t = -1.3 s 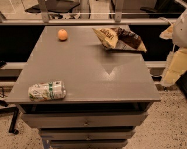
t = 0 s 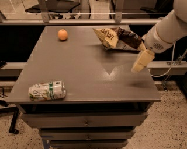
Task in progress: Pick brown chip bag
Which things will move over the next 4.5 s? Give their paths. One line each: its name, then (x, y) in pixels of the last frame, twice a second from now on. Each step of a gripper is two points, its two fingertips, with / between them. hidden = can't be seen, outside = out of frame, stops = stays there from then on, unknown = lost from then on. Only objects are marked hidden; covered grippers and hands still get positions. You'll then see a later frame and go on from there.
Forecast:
brown chip bag: (119, 40) (119, 40) (119, 40) (119, 40) (119, 40) (119, 40) (118, 41) (116, 41) (116, 35) (117, 28)
robot gripper: (133, 71)/(142, 38) (129, 61)/(141, 30) (126, 53)/(140, 26) (122, 49)/(137, 24) (117, 45)/(132, 26) (121, 37)/(126, 29) (121, 34)/(122, 30) (118, 33)/(120, 30) (120, 26)/(121, 23) (124, 18)/(125, 15)

